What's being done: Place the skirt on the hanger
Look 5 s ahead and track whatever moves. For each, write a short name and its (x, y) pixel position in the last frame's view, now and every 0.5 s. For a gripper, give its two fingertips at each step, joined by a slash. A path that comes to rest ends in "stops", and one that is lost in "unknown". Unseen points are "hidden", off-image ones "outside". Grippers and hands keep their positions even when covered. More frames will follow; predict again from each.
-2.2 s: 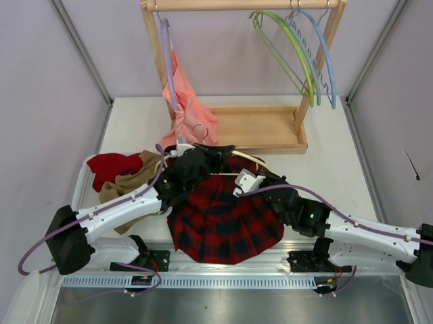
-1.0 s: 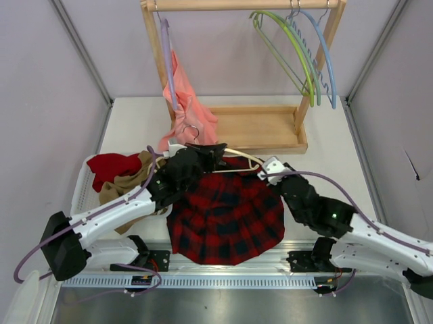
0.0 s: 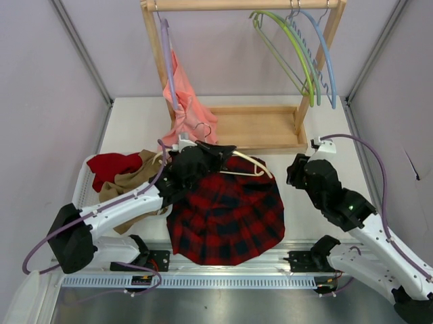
cream hanger: (212, 157) (218, 155) (225, 154) (226, 153) (223, 153) (220, 153) (220, 153) (219, 153) stops
robot's left gripper: (234, 147)/(234, 147) (244, 145)/(244, 145) (249, 147)/(249, 147) (250, 146)/(250, 146) (247, 146)/(247, 146) (244, 146)/(244, 146) (244, 146)/(244, 146) (244, 146)/(244, 146) (244, 145)/(244, 145) (242, 144)/(242, 144) (241, 147)/(241, 147)
robot's right gripper: (289, 168)/(301, 169) (287, 180)/(296, 182) (287, 189)/(295, 191) (281, 193)/(289, 195) (270, 193)/(279, 194) (271, 189)/(280, 190) (273, 185)/(273, 185) (267, 183)/(267, 183) (269, 179)/(269, 179) (268, 180)/(268, 180) (268, 176)/(268, 176)

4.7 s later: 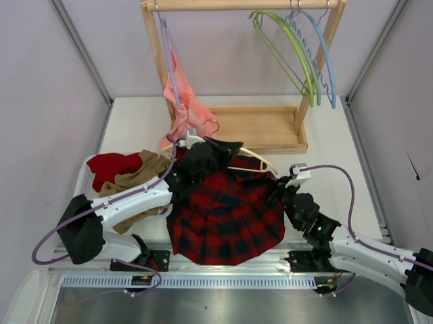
red and black plaid skirt: (224, 208) (224, 208) (224, 209) (224, 209) (224, 209) (225, 209) (225, 208) (225, 204) (219, 193) (213, 182) (210, 178)
cream hanger: (217, 155) (216, 156) (214, 157) (215, 158) (217, 158) (218, 157) (220, 153) (217, 131) (207, 123) (197, 116) (192, 114)
robot's left gripper: (242, 144)/(242, 144) (241, 147)/(241, 147) (239, 147)/(239, 147) (239, 148)/(239, 148) (241, 146)/(241, 146) (241, 145)/(241, 145) (242, 140)/(242, 140) (247, 120)/(247, 120) (247, 99)/(247, 99) (239, 118)/(239, 118) (238, 124)/(238, 124)
robot's right gripper: (267, 177)/(267, 177) (269, 175)/(269, 175) (269, 176)/(269, 176) (267, 175)/(267, 175) (271, 172)/(271, 172) (269, 172)/(269, 172) (267, 176)/(267, 176) (251, 177)/(274, 166) (270, 159)/(295, 139) (242, 148)/(266, 125) (224, 143)/(235, 127)

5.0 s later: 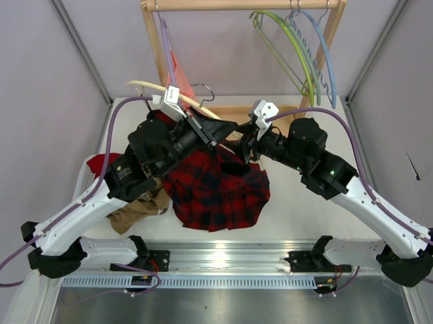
red and black plaid skirt: (210, 178) (213, 181) (214, 184) (214, 184) (216, 184) (221, 189) (243, 189) (245, 176) (252, 156) (272, 137) (260, 128)
cream hanger: (192, 114) (193, 116) (193, 117) (190, 119) (197, 125) (239, 150) (272, 132) (257, 100) (263, 77) (278, 60) (264, 53)
pink garment: (187, 122) (187, 123) (188, 124) (188, 124) (188, 124) (189, 125) (190, 128) (189, 128) (189, 131) (193, 136) (191, 137)
robot's left gripper: (237, 124)/(237, 124) (235, 125)/(235, 125) (231, 122)/(231, 122) (228, 122)/(228, 122) (226, 126)/(227, 126) (177, 140)/(188, 134) (159, 144)/(177, 139) (154, 136)/(179, 133) (147, 123)/(174, 121) (156, 118)/(183, 117) (161, 119)/(187, 119)
robot's right gripper: (224, 142)/(234, 129) (223, 146)/(231, 134) (222, 139)/(235, 124) (217, 146)/(226, 137) (222, 145)/(224, 143) (262, 168)/(264, 167) (296, 153)/(298, 152) (275, 117)/(278, 116) (299, 92)/(303, 91) (314, 88)/(318, 87) (282, 75)/(286, 73)

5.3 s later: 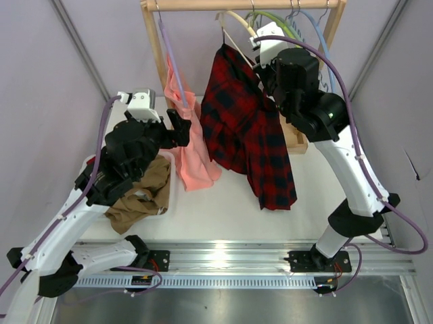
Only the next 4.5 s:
red and black plaid skirt: (247, 126) (241, 122) (236, 119) (232, 118) (227, 119) (225, 120) stops
cream hanger: (250, 51) (241, 48) (230, 46) (219, 45) (210, 46) (208, 50) (212, 52) stops
robot's left gripper: (163, 120)/(189, 120) (164, 122)/(189, 122) (164, 125)/(189, 126) (164, 128)/(189, 130) (159, 131)/(184, 133) (153, 133)/(178, 135) (149, 133)/(175, 135) (139, 132)/(165, 131) (142, 172)/(163, 167) (140, 176)/(161, 171)
robot's right gripper: (272, 67)/(275, 66) (263, 62)/(266, 61) (249, 59)/(252, 58) (237, 59)/(240, 58) (224, 63)/(226, 62) (215, 64)/(219, 63) (200, 70)/(230, 58) (255, 122)/(285, 112) (261, 181)/(285, 177) (262, 176)/(286, 174)

